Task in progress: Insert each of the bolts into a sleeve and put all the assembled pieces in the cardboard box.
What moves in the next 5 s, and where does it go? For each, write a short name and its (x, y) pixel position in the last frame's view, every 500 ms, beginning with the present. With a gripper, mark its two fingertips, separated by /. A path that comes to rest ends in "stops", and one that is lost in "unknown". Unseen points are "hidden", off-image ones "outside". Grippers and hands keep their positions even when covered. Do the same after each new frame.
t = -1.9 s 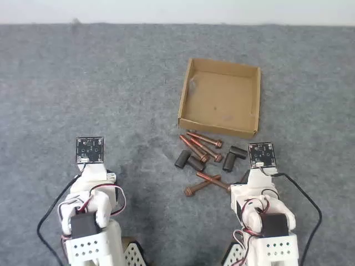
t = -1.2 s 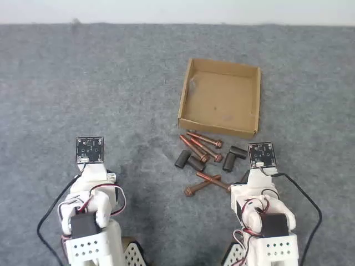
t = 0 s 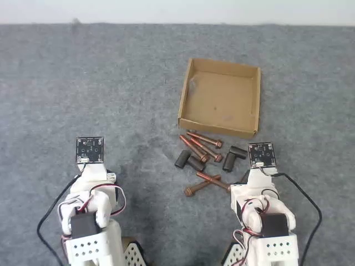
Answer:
left gripper: (100, 172)/(104, 172) (100, 172)/(104, 172) (99, 171)/(103, 171) (90, 167)/(94, 167) (88, 154)/(92, 154) (96, 149)/(100, 149) (103, 157)/(107, 157) (105, 158)/(110, 158) (105, 158)/(110, 158) (105, 158)/(113, 158) (105, 158)/(123, 156)
right gripper: (250, 173)/(254, 173) (250, 173)/(254, 173) (250, 172)/(254, 172) (253, 167)/(257, 167) (259, 168)/(263, 168) (263, 172)/(267, 173) (266, 171)/(270, 172) (265, 168)/(269, 169) (268, 165)/(273, 165) (250, 170)/(260, 169) (245, 171)/(260, 172)

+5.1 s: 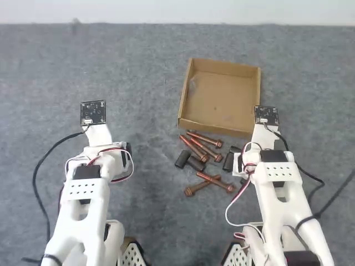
black sleeve: (248, 177) (248, 177) (248, 177) (248, 177) (248, 177) (247, 176) (247, 177) (265, 176) (277, 175) hidden hidden
left gripper: (105, 158)/(125, 156) (105, 158)/(125, 156) (105, 158)/(125, 156) (105, 158)/(125, 156) (105, 158)/(125, 156) (105, 158)/(125, 156) (105, 158)/(125, 156) (127, 151)/(148, 154) (169, 172)/(181, 187) (185, 173)/(192, 189) (200, 174)/(203, 192)
right gripper: (243, 172)/(260, 172) (242, 172)/(259, 174) (241, 172)/(259, 176) (240, 172)/(258, 177) (241, 173)/(256, 176) (241, 173)/(253, 175) (242, 174)/(254, 175) (260, 172)/(271, 175) (272, 171)/(283, 174) (279, 170)/(290, 174) (285, 169)/(296, 174)

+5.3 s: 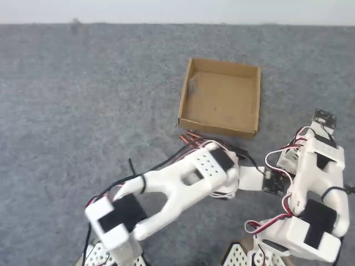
copper bolt: hidden (215, 182) (216, 182) (216, 183) hidden hidden hidden (212, 191) (212, 191) hidden hidden
left gripper: (209, 175)/(209, 193) (219, 175)/(218, 193) (219, 176)/(221, 192) (216, 178)/(222, 189) (215, 179)/(220, 188) (215, 173)/(217, 186) (214, 168)/(214, 184) (214, 168)/(212, 187) (216, 176)/(212, 196) (219, 183)/(216, 199) (220, 185)/(219, 195)
right gripper: (289, 169)/(300, 173) (289, 169)/(300, 173) (289, 169)/(300, 173) (293, 164)/(304, 168) (293, 163)/(304, 168) (296, 166)/(306, 172) (298, 169)/(308, 176) (300, 171)/(310, 178) stops

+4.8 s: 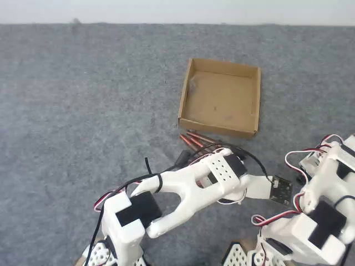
copper bolt: hidden hidden hidden (214, 183) (214, 183) (215, 182) hidden hidden hidden hidden (96, 127)
black sleeve: (305, 176) (304, 176) (304, 176) (303, 175) (302, 174) (302, 174) (301, 174) (301, 173) (301, 164) (302, 154) hidden
copper bolt: hidden hidden hidden hidden hidden (201, 184) (199, 180) (197, 176) stops
left gripper: (220, 186)/(218, 197) (219, 182)/(220, 191) (219, 178)/(222, 185) (219, 174)/(223, 179) (219, 174)/(224, 178) (217, 170)/(223, 175) (207, 161)/(213, 166) (197, 151)/(204, 156) (147, 138)/(154, 139) (96, 124)/(104, 122) (92, 123)/(100, 120)
right gripper: (302, 171)/(311, 177) (301, 170)/(311, 177) (301, 170)/(310, 177) (300, 170)/(310, 176) (299, 168)/(308, 175) (299, 168)/(308, 175) (299, 168)/(308, 175) (298, 168)/(308, 175) (298, 158)/(308, 165) (298, 149)/(308, 155) (306, 91)/(317, 95)

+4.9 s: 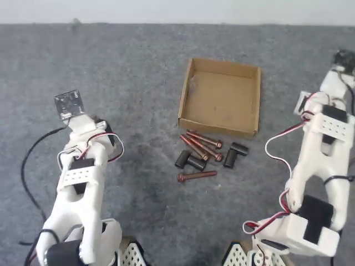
copper bolt: (95, 127) (99, 126) (99, 126) (99, 126) (100, 126) (104, 125) (105, 125) (107, 121) (112, 114) (131, 97) (161, 84)
black sleeve: hidden (291, 58) (250, 64) (219, 99) (206, 111) (200, 114) (193, 124) (186, 133) (179, 140) (179, 142) (179, 143)
left gripper: (91, 123)/(99, 120) (95, 122)/(103, 120) (95, 122)/(103, 120) (95, 122)/(103, 120) (96, 122)/(104, 120) (100, 121)/(108, 119) (101, 120)/(109, 119) (103, 117)/(111, 115) (107, 111)/(115, 110) (127, 93)/(135, 93) (157, 79)/(165, 81)
right gripper: (311, 100)/(322, 104) (285, 55)/(297, 57) (243, 64)/(256, 63) (213, 100)/(225, 97) (200, 112)/(212, 108) (194, 115)/(206, 111) (187, 126)/(199, 122) (180, 135)/(191, 130) (173, 142)/(184, 136) (173, 144)/(184, 138) (173, 145)/(184, 139)

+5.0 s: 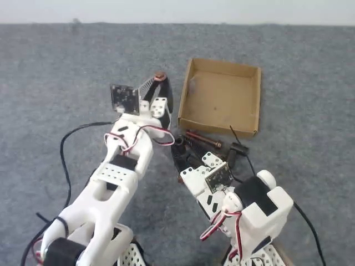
copper bolt: (161, 84) (166, 83) (167, 95) (171, 105) (173, 110) (175, 112) (177, 115) (179, 117) (179, 117) (180, 116) (183, 124)
left gripper: (157, 79)/(165, 81) (162, 78)/(170, 80) (163, 90)/(171, 93) (167, 101)/(175, 103) (169, 106)/(177, 109) (171, 109)/(179, 111) (173, 111)/(181, 114) (175, 114)/(183, 116) (175, 114)/(183, 116) (176, 113)/(184, 115) (179, 120)/(186, 122)
right gripper: (173, 145)/(184, 139) (173, 145)/(184, 139) (172, 144)/(183, 138) (172, 143)/(183, 137) (174, 138)/(185, 133) (174, 138)/(186, 133) (175, 139)/(187, 134) stops

